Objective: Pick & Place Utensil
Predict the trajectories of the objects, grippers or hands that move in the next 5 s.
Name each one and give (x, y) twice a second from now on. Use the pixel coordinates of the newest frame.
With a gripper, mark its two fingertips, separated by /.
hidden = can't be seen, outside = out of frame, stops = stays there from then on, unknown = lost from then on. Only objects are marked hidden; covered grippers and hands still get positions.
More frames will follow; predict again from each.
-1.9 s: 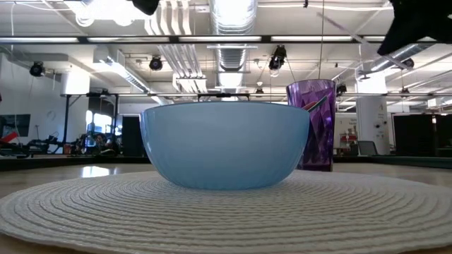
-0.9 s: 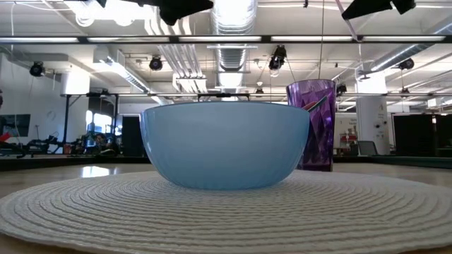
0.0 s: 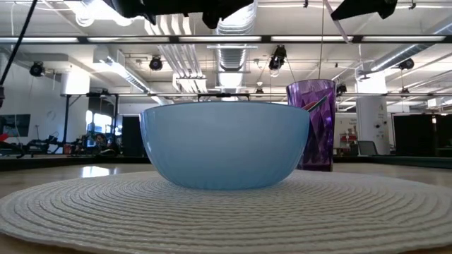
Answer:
pink plastic straw: (335, 16) (323, 16) (316, 19) (310, 19) (302, 20) (299, 20) (294, 28) (293, 29) (297, 29) (300, 35) (304, 52)
robot's left gripper: outside outside outside outside outside outside (294, 2)/(294, 2) (295, 10)/(295, 10) outside (306, 32)/(306, 32) (310, 59)/(310, 59)
robot's right gripper: (333, 19)/(333, 19) (324, 21)/(324, 21) (318, 28)/(318, 28) (310, 26)/(310, 26) (300, 26)/(300, 27) (301, 26)/(301, 26) (304, 9)/(307, 17) outside outside outside outside

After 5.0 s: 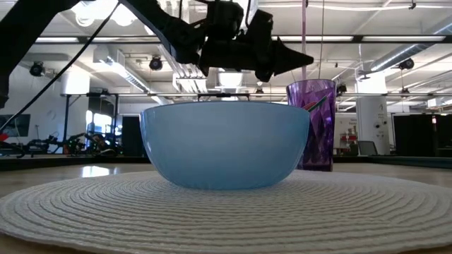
pink plastic straw: (304, 52) (304, 71) (302, 82) (303, 96) (316, 108) stops
robot's left gripper: (310, 59)/(310, 59) (309, 76)/(309, 76) (308, 81)/(308, 81) (307, 82)/(308, 80) (303, 68)/(307, 62) (274, 26)/(275, 19) (214, 12)/(213, 7) (159, 4)/(159, 3) (131, 30)/(131, 30) (116, 41)/(116, 41) (110, 57)/(110, 57)
robot's right gripper: outside outside outside outside outside outside outside outside outside (355, 0)/(355, 0) (357, 31)/(357, 31)

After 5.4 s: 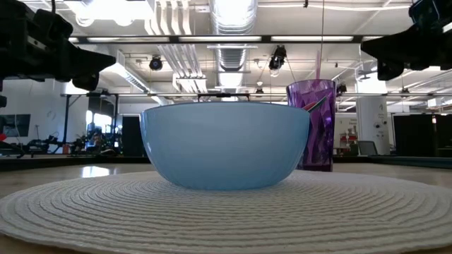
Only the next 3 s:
robot's right gripper: (361, 48)/(361, 48) (362, 67)/(362, 67) stops

